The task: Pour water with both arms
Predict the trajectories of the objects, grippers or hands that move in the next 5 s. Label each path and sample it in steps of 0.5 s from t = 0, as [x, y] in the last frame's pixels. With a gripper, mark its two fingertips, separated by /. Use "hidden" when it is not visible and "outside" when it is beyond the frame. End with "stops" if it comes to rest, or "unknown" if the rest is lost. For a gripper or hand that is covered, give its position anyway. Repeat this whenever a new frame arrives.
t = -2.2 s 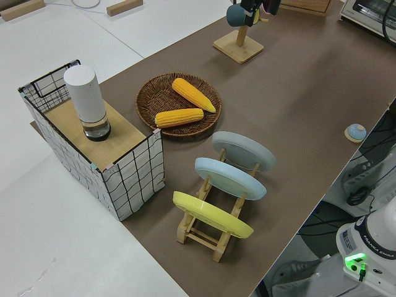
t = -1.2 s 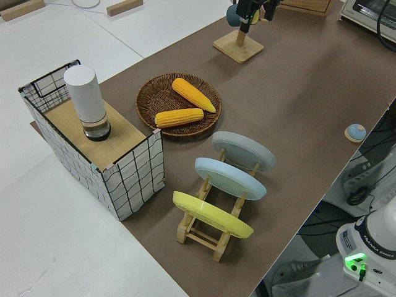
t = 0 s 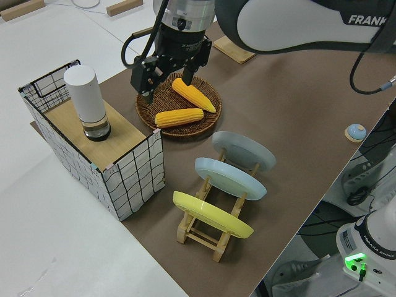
white and clear water bottle: [88, 103] [88, 103] [88, 103] [88, 102] [86, 101] [85, 100] [82, 90] [93, 73] [133, 53] [173, 32] [208, 34]
pink mug: hidden [261, 2] [261, 2] [261, 2] hidden hidden hidden hidden hidden [303, 38] [296, 53]
robot's left gripper: [183, 85]/[147, 102] [145, 111]/[108, 132] [117, 97]/[81, 119] [105, 87]/[70, 108] [100, 89]/[67, 108] [92, 92]/[70, 106] [90, 89]/[69, 103] [88, 62]/[66, 77] [121, 14]/[100, 28] [168, 7]/[150, 21] [218, 16]/[204, 29]
robot's right gripper: outside/[298, 2] outside/[277, 8] outside/[267, 1] outside outside outside outside outside outside [312, 15]/[312, 16] [304, 54]/[304, 54]

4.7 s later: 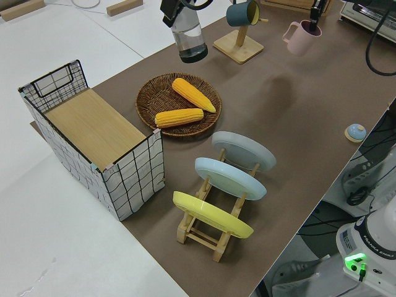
white and clear water bottle: [186, 25] [220, 38] [253, 51] [267, 57] [278, 61] [288, 66] [296, 72] [305, 79] [307, 84] [308, 88] [307, 89]
pink mug: [303, 38] [293, 61] [282, 85] [280, 88] stops
robot's left gripper: [186, 10]/[169, 23] [230, 23]/[216, 35] [256, 47]/[244, 58] [268, 64]/[256, 75] [272, 64]/[260, 74] [292, 62]/[279, 71] [307, 67]/[294, 75] [308, 77]/[296, 84] [307, 78]/[294, 85] [310, 85]/[297, 92] [309, 85]/[297, 92]
robot's right gripper: [311, 29]/[310, 30] [301, 65]/[300, 66] [293, 79]/[292, 79] [291, 76]/[284, 80] [299, 50]/[285, 53] outside outside outside outside outside outside

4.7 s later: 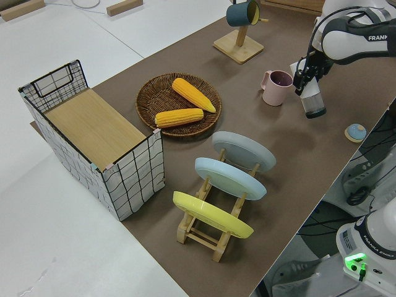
robot's left gripper: [310, 88]/[298, 95] [308, 85]/[295, 92] [307, 88]/[294, 95] [307, 88]/[294, 95] [310, 86]/[298, 92] [307, 88]/[294, 94] [307, 88]/[294, 94] [307, 88]/[294, 94] [308, 86]/[295, 92] [309, 84]/[296, 90] [305, 77]/[292, 83]

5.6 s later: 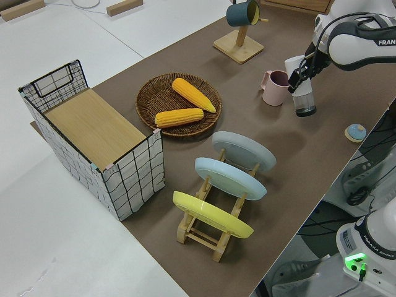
white and clear water bottle: [300, 86] [263, 57] [227, 28] [185, 23] [140, 34] [114, 53] [99, 80] [91, 95] [91, 98] [90, 101] [91, 103]
robot's left gripper: [301, 84]/[289, 91] [272, 75]/[262, 84] [232, 29]/[220, 40] [177, 1]/[162, 10] [137, 19]/[118, 31] [114, 52]/[92, 66] [101, 83]/[79, 97] [98, 91]/[77, 105] [97, 94]/[75, 109] [99, 87]/[67, 109] [109, 93]/[76, 114]

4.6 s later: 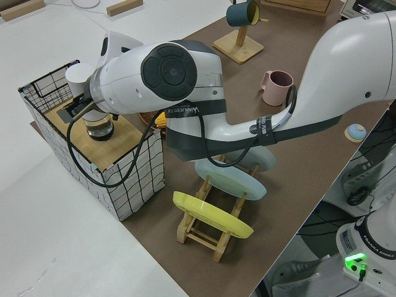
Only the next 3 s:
robot's left gripper: [99, 88]/[66, 110] [112, 93]/[79, 115] [135, 108]/[104, 132] [153, 102]/[121, 128] [187, 63]/[159, 85] [223, 34]/[199, 50] [261, 17]/[237, 28]

